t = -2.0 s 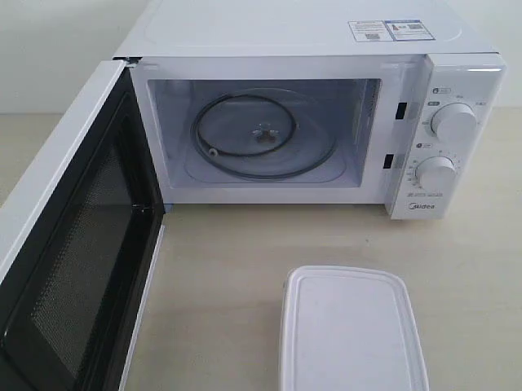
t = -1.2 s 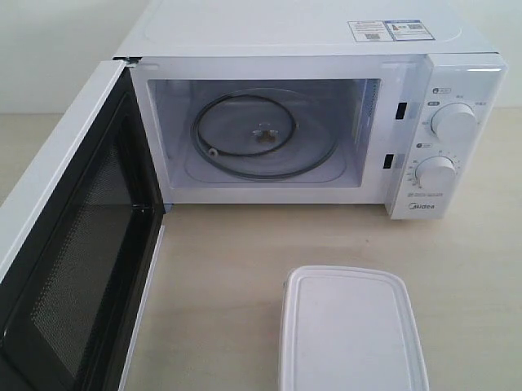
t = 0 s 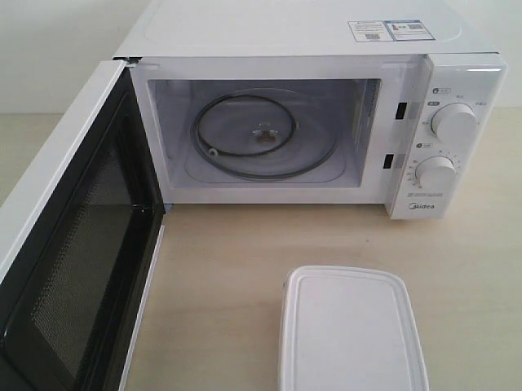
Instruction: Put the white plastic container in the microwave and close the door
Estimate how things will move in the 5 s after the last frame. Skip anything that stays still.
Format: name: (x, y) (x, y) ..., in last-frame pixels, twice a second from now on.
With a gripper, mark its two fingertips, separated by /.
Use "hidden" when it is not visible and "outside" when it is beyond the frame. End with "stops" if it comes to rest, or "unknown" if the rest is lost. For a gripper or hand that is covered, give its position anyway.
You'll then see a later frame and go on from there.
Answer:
robot's right gripper: outside outside outside outside outside outside outside (426, 184)/(426, 184) (431, 244)/(431, 244) (436, 289)/(436, 289) (419, 326)/(419, 326)

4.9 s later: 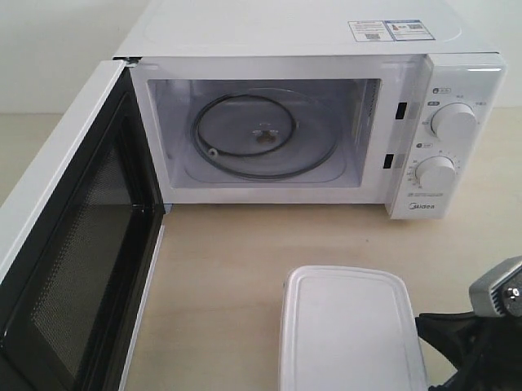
white plastic container: (351, 352) (339, 351) (330, 350) (330, 350) (330, 350) (330, 350) (330, 350) (330, 349) (327, 345) (324, 340) (321, 336)
robot's right gripper: (420, 323)/(420, 323) (404, 328)/(405, 328) (388, 305)/(388, 305) (407, 284)/(408, 284) (405, 291)/(405, 291) (397, 300)/(410, 317) (393, 278)/(404, 298) (399, 326)/(414, 347) (373, 365)/(392, 381) (374, 344)/(394, 358) (377, 346)/(384, 351)

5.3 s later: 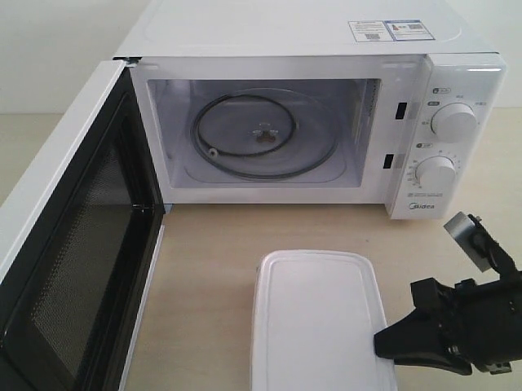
white plastic container: (320, 334) (314, 312) (308, 283) (271, 237) (269, 195) (269, 167) (258, 145) (269, 135) (277, 127) (279, 132) (281, 138)
robot's right gripper: (377, 346)/(384, 350) (372, 330)/(378, 333) (363, 293)/(368, 297) (313, 252)/(318, 257) (300, 219)/(304, 226) (282, 169)/(286, 176) (269, 165)/(272, 173) (269, 140)/(271, 148) (275, 141)/(276, 149) (276, 124)/(281, 150) (273, 122)/(278, 149)

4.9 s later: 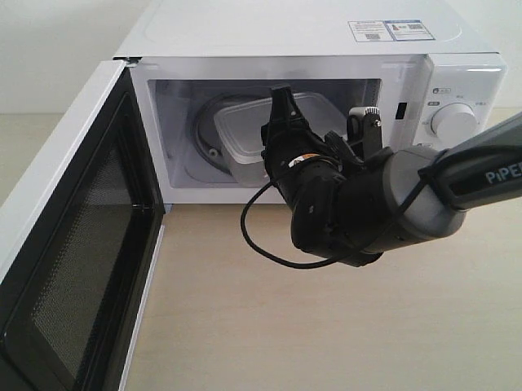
robot's right gripper: (274, 123)/(279, 149) (264, 128)/(270, 154) (286, 146)/(300, 170) (274, 182)/(274, 182) (250, 181)/(250, 181) (253, 162)/(253, 162) (245, 166)/(245, 166) (273, 214)/(273, 214) (351, 227)/(351, 227) stops

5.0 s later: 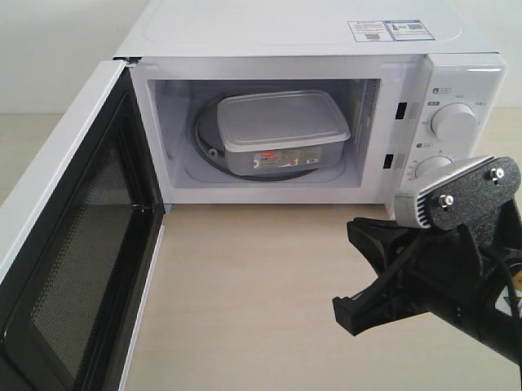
microwave door: (80, 248) (80, 248) (80, 248) (80, 248) (80, 248) (80, 248) (80, 248) (84, 249) (106, 253) (175, 248) (231, 226)
robot's left gripper: outside outside outside outside outside outside outside outside (37, 213)/(40, 213) (122, 215)/(125, 215) (188, 201)/(190, 202)
robot's right gripper: (352, 228)/(352, 228) (352, 226)/(352, 226) (366, 196)/(366, 196) (474, 175)/(475, 175) outside outside outside outside outside outside outside

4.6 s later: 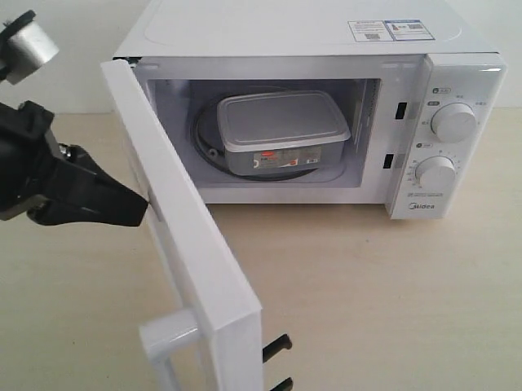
microwave door: (191, 247) (241, 221) (267, 196) (277, 172) (277, 156) (268, 146) stops
robot's left gripper: (137, 214)/(140, 215) (195, 185)/(198, 186) (212, 154)/(214, 155) (210, 137)/(213, 137) (212, 124)/(215, 125) (205, 110)/(208, 111) (173, 120)/(176, 121) (60, 137)/(64, 138) outside outside outside
robot's right gripper: outside outside (520, 156)/(520, 156) (450, 126)/(450, 126) (379, 191)/(379, 191) (338, 140)/(338, 140) (347, 112)/(348, 112) (378, 101)/(378, 101) (393, 95)/(394, 95) (371, 97)/(371, 97) (384, 87)/(384, 87)

